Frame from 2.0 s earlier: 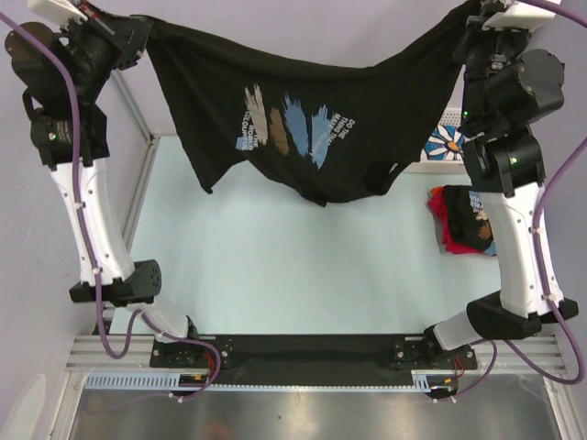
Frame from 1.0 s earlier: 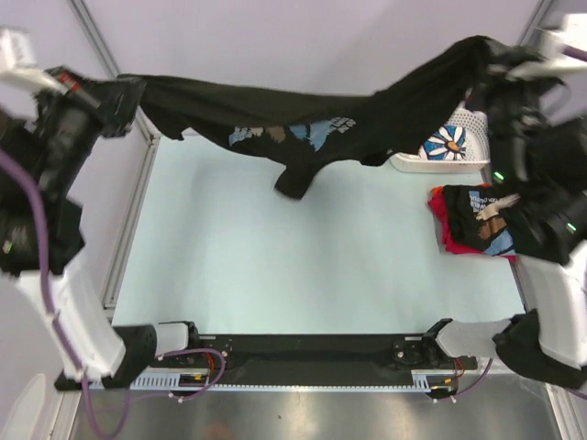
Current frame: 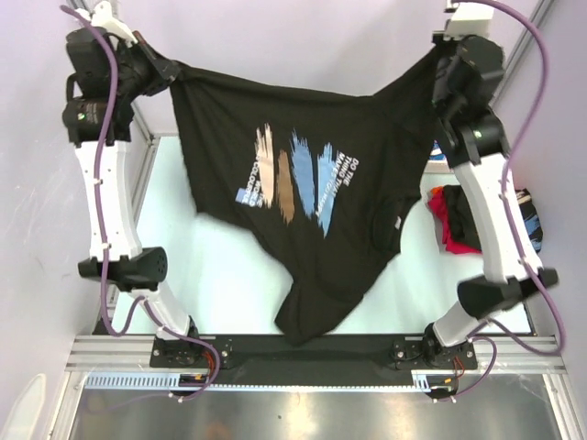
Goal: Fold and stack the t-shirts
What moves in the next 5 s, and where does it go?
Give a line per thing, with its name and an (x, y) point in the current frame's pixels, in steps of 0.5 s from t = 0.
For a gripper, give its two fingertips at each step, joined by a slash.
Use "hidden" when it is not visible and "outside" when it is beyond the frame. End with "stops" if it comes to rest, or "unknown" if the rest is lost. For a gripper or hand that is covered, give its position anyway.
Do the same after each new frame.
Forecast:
black t-shirt with brushstroke print: (307, 179) (294, 109) (307, 145) (307, 204) (303, 225) (302, 229) (295, 225) stops
robot's left gripper: (177, 64)/(177, 64) (161, 28)/(161, 28) (162, 81)/(162, 81) (102, 106)/(102, 106) (178, 107)/(178, 107) (215, 139)/(215, 139) (203, 135)/(203, 135) (179, 139)/(201, 123) (191, 221)/(214, 204) (194, 249)/(219, 232) (189, 253)/(215, 237)
robot's right gripper: (459, 36)/(459, 36) (435, 18)/(435, 18) (471, 63)/(471, 63) (531, 58)/(531, 58) (470, 79)/(470, 79) (393, 123)/(393, 123) (367, 121)/(367, 121) (369, 124)/(397, 122) (403, 165)/(430, 175) (377, 239)/(398, 249) (369, 240)/(381, 246)

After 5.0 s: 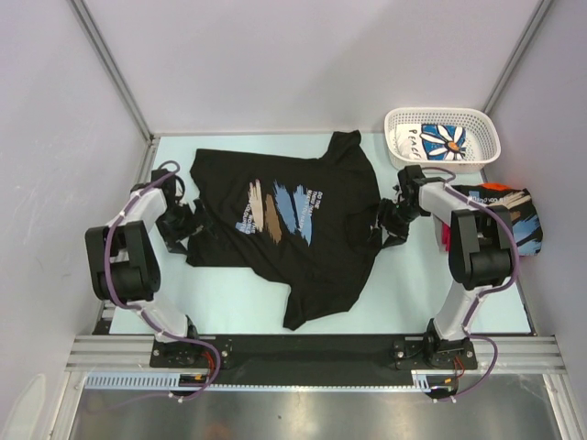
robot's left gripper: (189, 253)/(215, 237) (201, 245)/(209, 241) (205, 250)/(205, 250) (199, 251)/(199, 251) (196, 251)/(196, 251) (186, 255)/(186, 255) (181, 269)/(181, 269) (176, 275)/(176, 275) (188, 253)/(188, 253) (228, 261)/(228, 261) (227, 257)/(227, 257)
robot's right gripper: (369, 240)/(381, 246) (369, 235)/(369, 235) (374, 232)/(374, 232) (377, 235)/(377, 235) (380, 234)/(380, 234) (396, 229)/(396, 229) (401, 227)/(401, 227) (399, 218)/(399, 218) (377, 214)/(377, 214) (345, 271)/(345, 271) (340, 285)/(340, 285)

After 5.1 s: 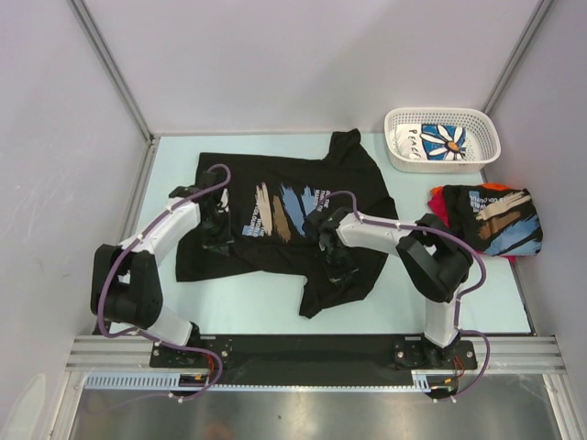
black t-shirt with brushstroke print: (293, 222) (293, 224) (297, 232) stops
robot's left gripper: (227, 253)/(227, 253) (213, 238)/(213, 238) (208, 243)/(208, 243) (195, 220)/(222, 212) (200, 154)/(226, 144) (201, 169)/(224, 156) (206, 167)/(227, 153) (197, 170)/(219, 156) (206, 177)/(214, 171) (202, 175)/(213, 168) (203, 170)/(215, 160)
robot's right gripper: (341, 289)/(341, 289) (344, 299)/(344, 299) (363, 320)/(363, 320) (341, 242)/(341, 242) (360, 169)/(379, 166) (356, 155)/(375, 155) (355, 152)/(374, 156) (350, 148)/(368, 152) (349, 146)/(358, 149) (352, 152)/(352, 152) (352, 153)/(352, 153)

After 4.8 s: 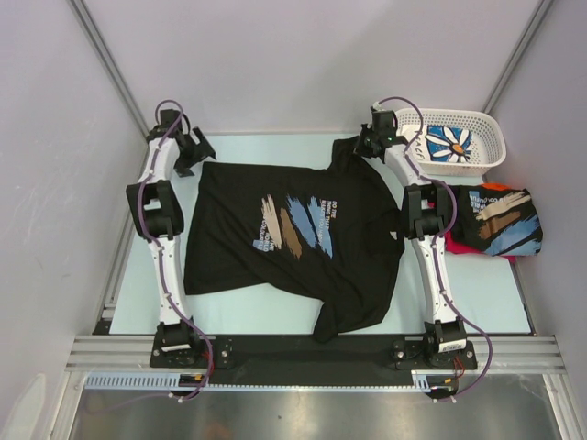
black t-shirt with brushstroke print: (299, 236) (299, 237) (299, 238) (299, 239) (299, 241) (299, 243) (299, 246) stops
robot's left gripper: (195, 174)/(214, 159) (210, 166)/(212, 164) (208, 168)/(208, 168) (207, 178)/(207, 178) (203, 187)/(203, 187) (197, 188)/(197, 188) (200, 200)/(200, 200) (201, 213)/(201, 213) (200, 228)/(209, 219) (184, 213)/(205, 192) (211, 211)/(232, 192)
robot's right gripper: (352, 152)/(352, 152) (354, 153)/(354, 153) (357, 147)/(357, 147) (367, 151)/(367, 151) (373, 168)/(373, 168) (385, 174)/(385, 174) (381, 203)/(381, 203) (381, 214)/(381, 214) (380, 219)/(384, 220) (370, 182)/(393, 185) (357, 187)/(376, 189)

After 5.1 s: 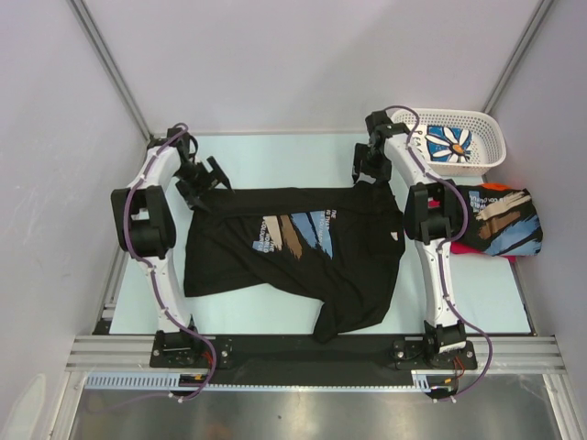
robot's left gripper: (211, 211)/(232, 192) (210, 211)/(232, 193) (210, 212)/(232, 194) (210, 213)/(232, 196) (211, 213)/(233, 196) (229, 204)/(229, 204) (225, 214)/(225, 214) (220, 217)/(220, 217) (211, 222)/(228, 212) (203, 209)/(227, 195) (206, 195)/(229, 180)
robot's right gripper: (355, 183)/(374, 186) (363, 186)/(363, 186) (367, 191)/(367, 191) (364, 230)/(364, 230) (348, 219)/(373, 216) (359, 216)/(359, 216) (364, 219)/(364, 219) (355, 230)/(355, 230) (364, 233)/(364, 233) (373, 202)/(373, 202) (369, 210)/(369, 210)

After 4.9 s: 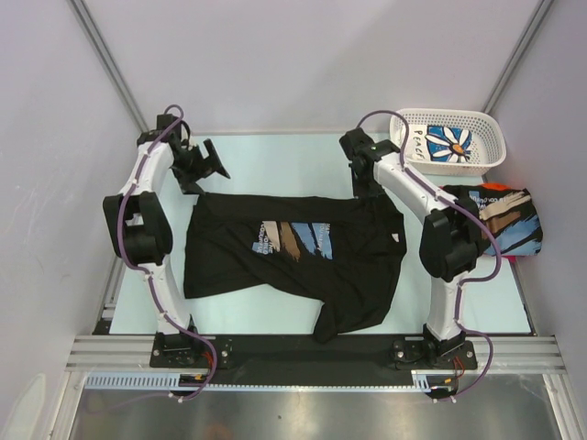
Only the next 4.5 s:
robot's left gripper: (206, 193)/(228, 177) (207, 201)/(230, 186) (206, 201)/(230, 186) (206, 201)/(230, 186) (206, 202)/(229, 187) (206, 204)/(230, 189) (207, 205)/(231, 191) (207, 206)/(231, 192) (208, 207)/(232, 193) (203, 221)/(228, 207)
robot's right gripper: (368, 201)/(368, 201) (367, 222)/(367, 222) (364, 235)/(364, 235) (355, 239)/(355, 239) (352, 237)/(352, 237) (364, 239)/(364, 239) (368, 236)/(368, 236) (365, 239)/(365, 239) (346, 235)/(346, 235) (371, 225)/(380, 225)

